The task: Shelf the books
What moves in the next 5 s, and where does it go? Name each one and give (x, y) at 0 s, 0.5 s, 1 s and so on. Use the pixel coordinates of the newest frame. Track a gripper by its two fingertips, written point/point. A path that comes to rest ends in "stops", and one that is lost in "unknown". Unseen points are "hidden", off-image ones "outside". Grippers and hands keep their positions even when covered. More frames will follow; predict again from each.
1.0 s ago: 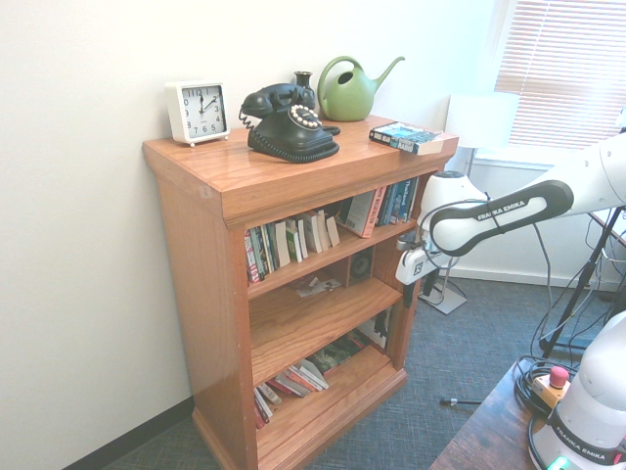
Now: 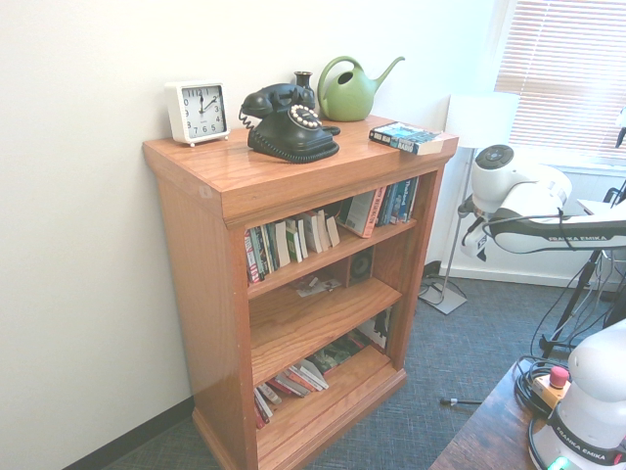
Franka two-finger gripper: (484, 260)/(504, 247) (483, 222)/(499, 199) (482, 184)/(495, 151) (463, 168)/(475, 134) (449, 160)/(461, 128) (440, 155)/(452, 123) (430, 155)/(442, 124) (428, 155)/(440, 124) (431, 153)/(441, 126) (432, 148)/(438, 132) (435, 149)/(440, 135)

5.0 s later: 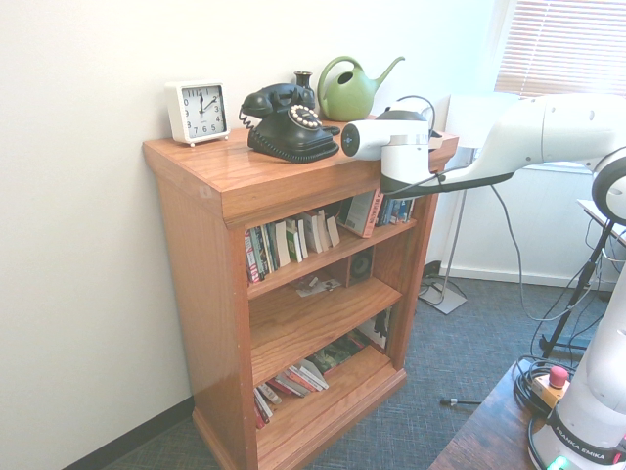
blue paperback book: (411, 136) hidden hidden (422, 249) (407, 240) (395, 222) (385, 223) (375, 224) (365, 225) (358, 224) (350, 222)
Franka two-finger gripper: (435, 149)/(440, 135) (449, 164)/(457, 154) (436, 211)/(444, 201) (424, 258)/(431, 248) (410, 249)/(419, 240) (400, 231)/(409, 222) (390, 231)/(399, 223) (380, 232)/(389, 223) (370, 232)/(379, 223) (361, 230)/(370, 222) (352, 229)/(361, 220)

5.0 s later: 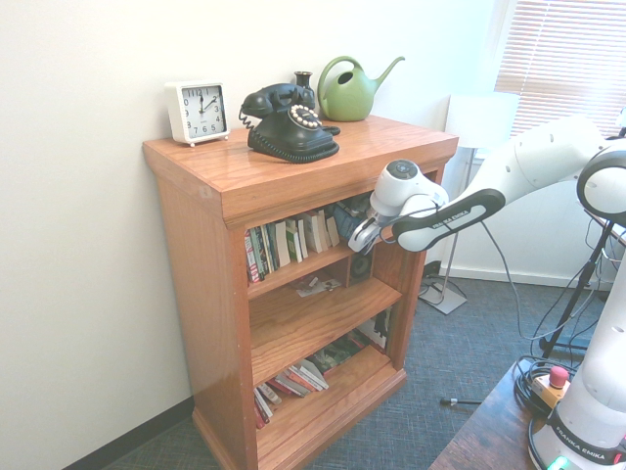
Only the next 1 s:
Franka two-finger gripper: (352, 229)/(361, 220) (345, 226)/(354, 217) (339, 227)/(357, 211)

